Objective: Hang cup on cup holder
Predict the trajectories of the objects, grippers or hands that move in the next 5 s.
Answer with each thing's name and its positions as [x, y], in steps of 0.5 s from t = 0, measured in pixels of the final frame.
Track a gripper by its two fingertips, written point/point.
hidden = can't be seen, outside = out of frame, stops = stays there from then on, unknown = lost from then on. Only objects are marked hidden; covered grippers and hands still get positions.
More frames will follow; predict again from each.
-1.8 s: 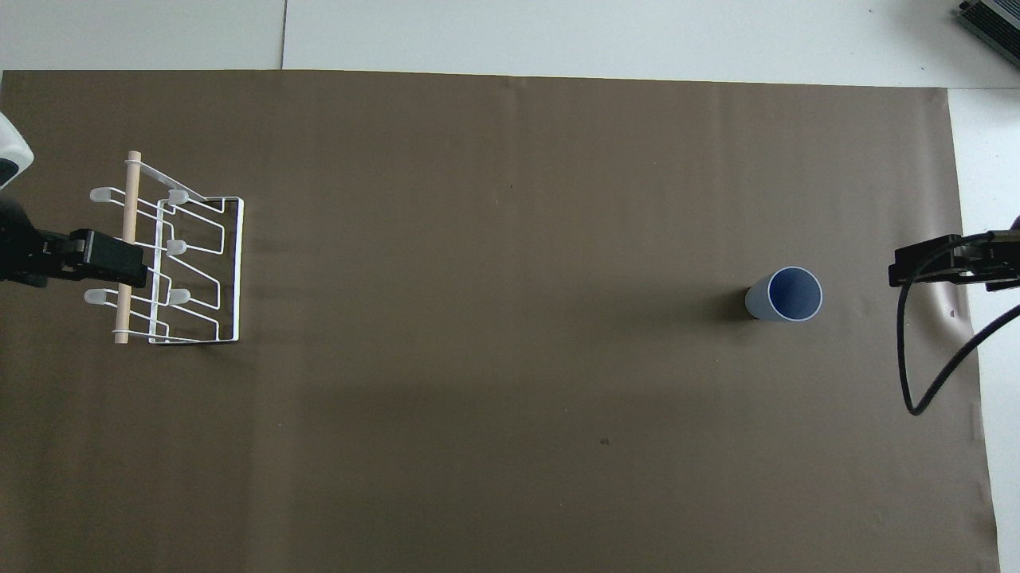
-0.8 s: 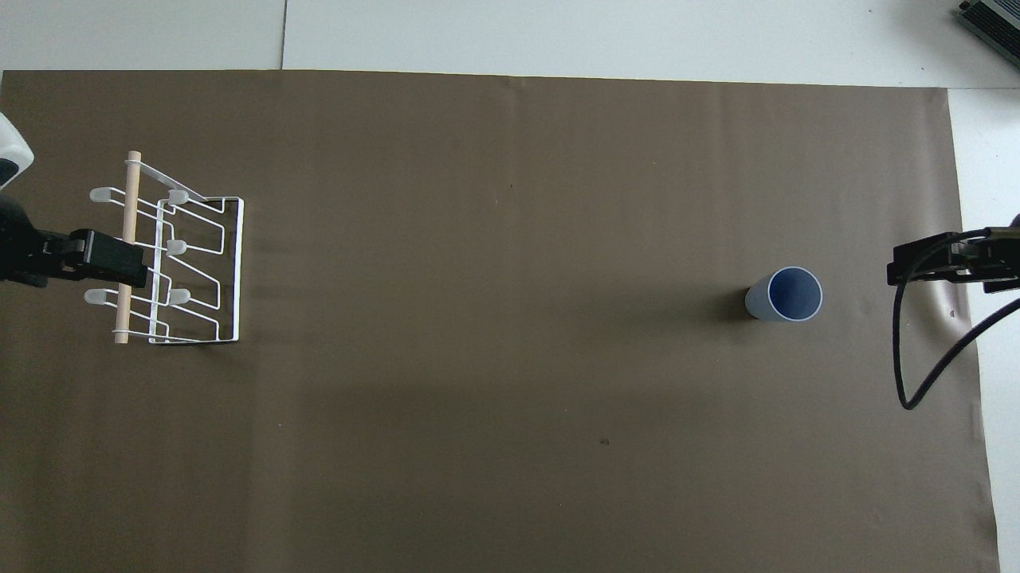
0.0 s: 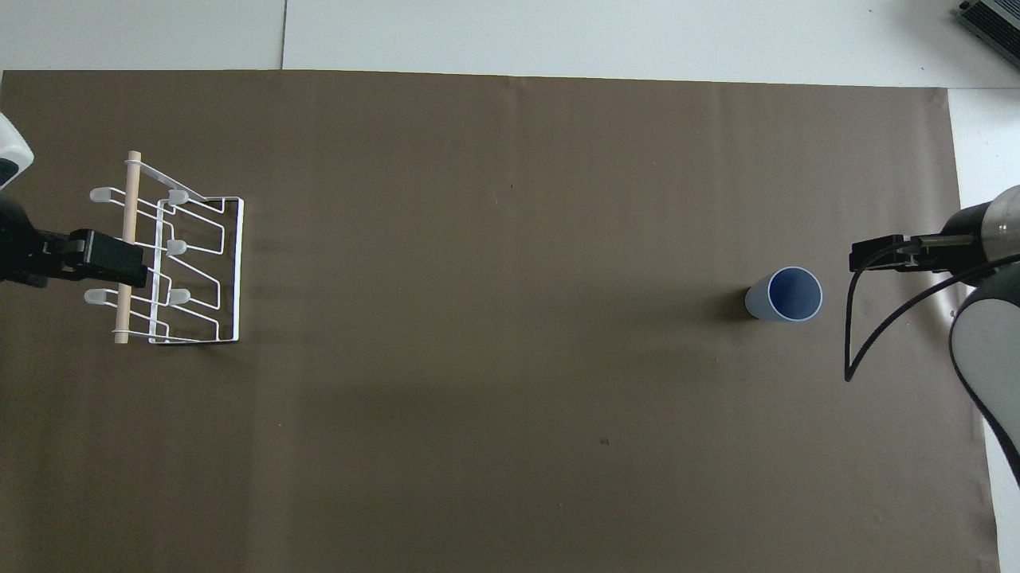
blue plastic cup: [784, 296] [784, 296] [784, 296] [784, 296] [784, 296] [786, 294] [785, 281] [759, 262] [695, 236] [618, 209] [577, 202]
robot's left gripper: [131, 277]/[35, 277] [131, 277]/[35, 277] [131, 277]/[35, 277] [131, 277]/[35, 277] [131, 277]/[35, 277] [131, 277]/[35, 277] [131, 277]/[35, 277] [131, 277]/[35, 277] [131, 277]/[35, 277] [135, 278]/[39, 277] [178, 265]/[91, 284]
robot's right gripper: [932, 263]/[855, 262] [867, 259]/[802, 262] [840, 273]/[781, 279] [849, 281]/[790, 288] [828, 284]/[796, 289] [810, 287]/[808, 287] [812, 269]/[809, 270] [760, 246]/[757, 246] [707, 231]/[705, 231] [639, 220]/[639, 219] [578, 215]/[579, 213]

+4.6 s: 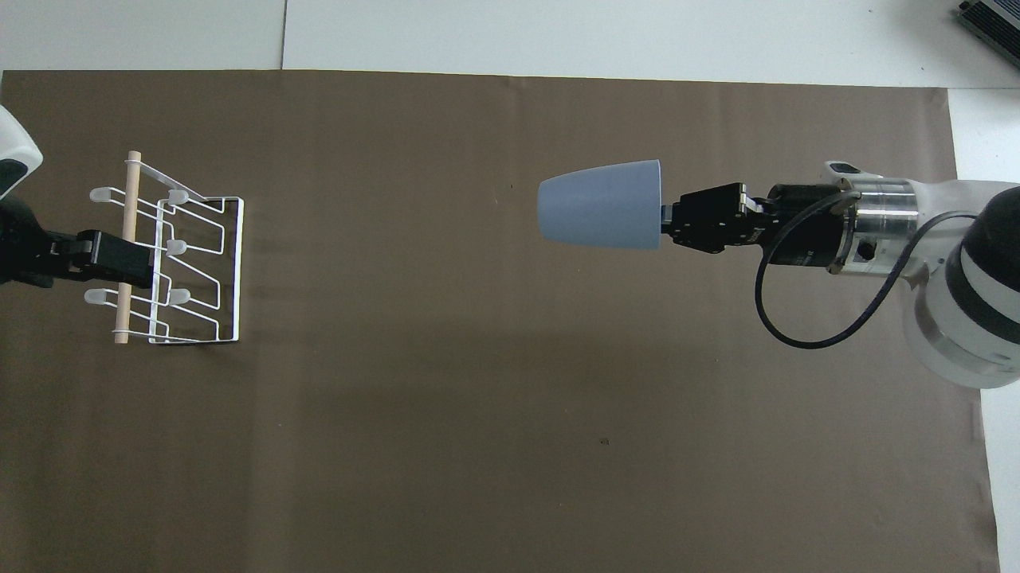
blue plastic cup: [602, 205] [567, 201] [488, 196] [478, 199] [474, 201] [473, 203] [472, 203] [472, 202] [470, 202] [469, 201] [456, 202]
robot's left gripper: [138, 277]/[42, 278] [200, 258]/[120, 288] [277, 188]/[231, 269] [363, 149]/[346, 254] [414, 134]/[418, 236] [449, 154]/[456, 244] [449, 151]/[456, 243] [451, 163]/[456, 237] [450, 164]/[454, 238] [446, 162]/[451, 237] [436, 162]/[439, 236]
robot's right gripper: [625, 218]/[625, 216] [552, 212]/[552, 210] [513, 216]/[513, 214] [504, 224]/[504, 222] [503, 223]/[503, 221] [501, 225]/[501, 223] [500, 225]/[500, 223] [502, 223]/[502, 221] [501, 224]/[501, 222] [504, 228]/[506, 210] [510, 238]/[513, 204]

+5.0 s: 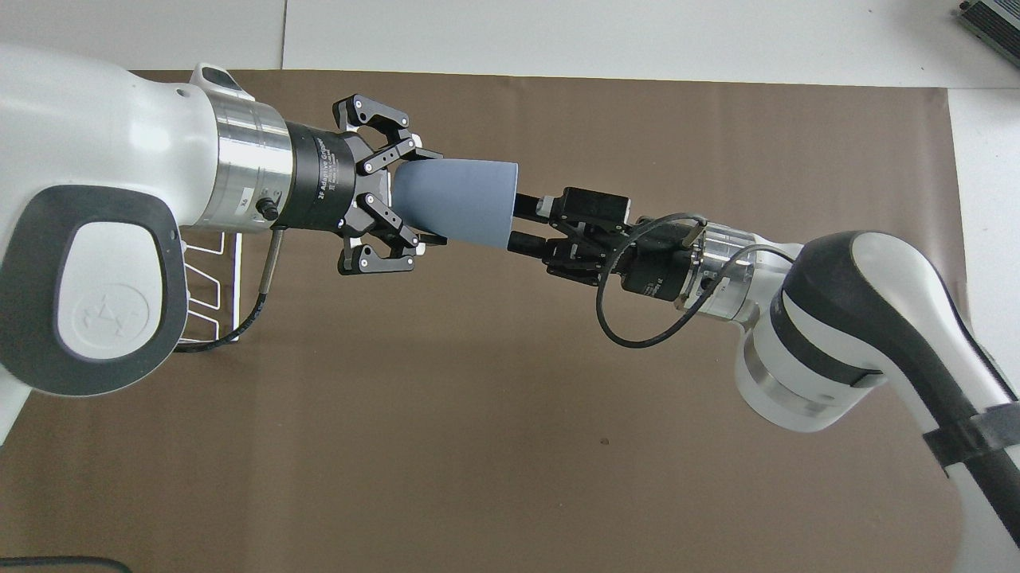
blue plastic cup: [456, 202] [397, 207] [349, 219] [271, 199] [199, 180] [165, 166] [167, 172] [179, 186] [191, 199] [207, 210] [209, 212]
robot's left gripper: [435, 162]/[439, 236] [379, 166]/[376, 236] [331, 178]/[317, 240] [251, 162]/[231, 220] [174, 133]/[147, 186] [145, 123]/[106, 168] [145, 128]/[102, 166] [172, 156]/[131, 191] [172, 160]/[131, 193] [173, 157]/[124, 196] [159, 157]/[94, 197]
robot's right gripper: [510, 238]/[513, 204] [543, 258]/[531, 233] [616, 262]/[584, 245] [688, 251]/[635, 244] [780, 231]/[715, 233] [866, 228]/[792, 228] [914, 237]/[833, 237] [985, 258]/[899, 252] outside/[948, 270] outside/[942, 275] [1007, 282]/[919, 273]

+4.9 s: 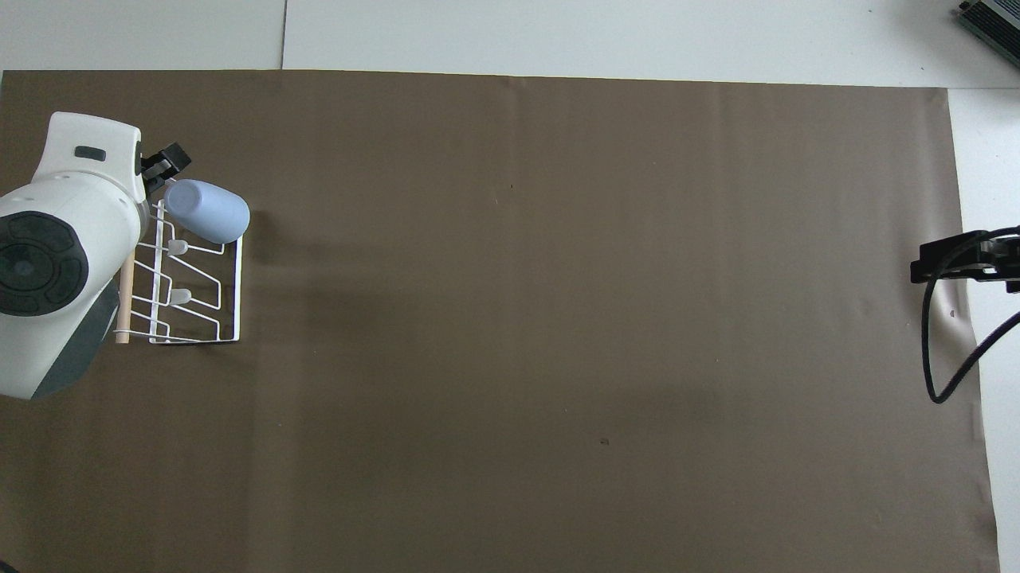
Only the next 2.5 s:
robot's left gripper: [155, 157]/[91, 197] [172, 158]/[94, 193] [143, 223]/[48, 231] [127, 265]/[34, 263] [135, 274]/[40, 269] [113, 278]/[17, 275]
robot's right gripper: [1008, 282]/[919, 273] [999, 281]/[911, 273] [983, 271]/[894, 265] [993, 286]/[904, 279] stops

